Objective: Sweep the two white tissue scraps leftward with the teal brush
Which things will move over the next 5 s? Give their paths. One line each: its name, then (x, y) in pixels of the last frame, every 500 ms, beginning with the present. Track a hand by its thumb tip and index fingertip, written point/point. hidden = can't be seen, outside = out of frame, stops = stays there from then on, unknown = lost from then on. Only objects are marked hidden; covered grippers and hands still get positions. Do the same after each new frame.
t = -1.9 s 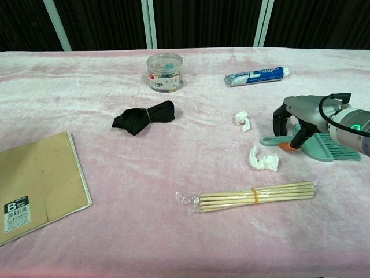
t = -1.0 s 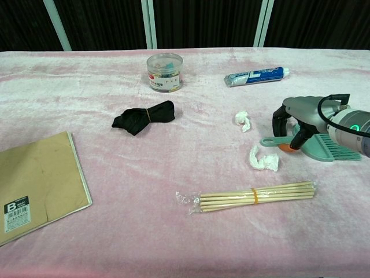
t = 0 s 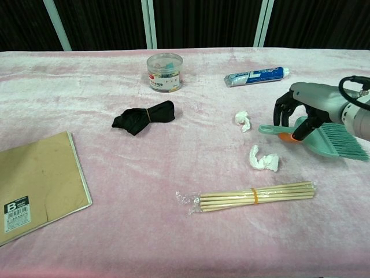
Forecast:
teal hand brush: (321, 137) (296, 149) (272, 137) (249, 140) (219, 116) (263, 71) (269, 82) (259, 93) (248, 109) (234, 113) (207, 107)
large curved white tissue scrap: (264, 160) (264, 160) (264, 160) (250, 159) (212, 165) stops
small crumpled white tissue scrap: (243, 121) (243, 121) (243, 121) (243, 121) (243, 121) (243, 121) (243, 121) (243, 121) (243, 121) (234, 120) (222, 119)
five-fingered robot hand: (279, 135)/(276, 125) (262, 130)/(261, 121) (246, 108)/(246, 101) (226, 107)/(227, 99) (212, 69)/(214, 63) (259, 28)/(262, 21) (264, 43)/(265, 37) (253, 56)/(254, 48) (231, 82)/(230, 74) (213, 83)/(213, 75) (189, 67)/(189, 60)

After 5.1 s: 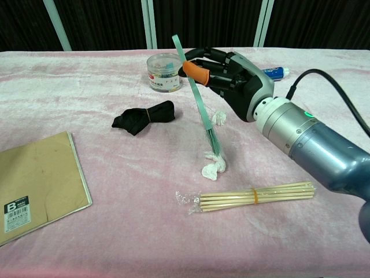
teal hand brush: (201, 105) (230, 85) (244, 95) (230, 101) (213, 106) (210, 92) (265, 83) (330, 87) (345, 106) (336, 127) (335, 128)
five-fingered robot hand: (184, 64)/(184, 57) (211, 45)/(210, 38) (223, 64)/(223, 58) (210, 70)/(211, 64) (193, 71)/(193, 65) (190, 51)/(190, 45) (237, 61)/(235, 53) (293, 90)/(288, 81) (309, 114)/(305, 105) (305, 132)/(300, 123) (303, 125)/(287, 94)

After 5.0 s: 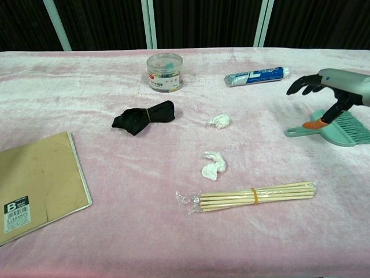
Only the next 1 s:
robot's right hand: (296, 109) (362, 69) outside

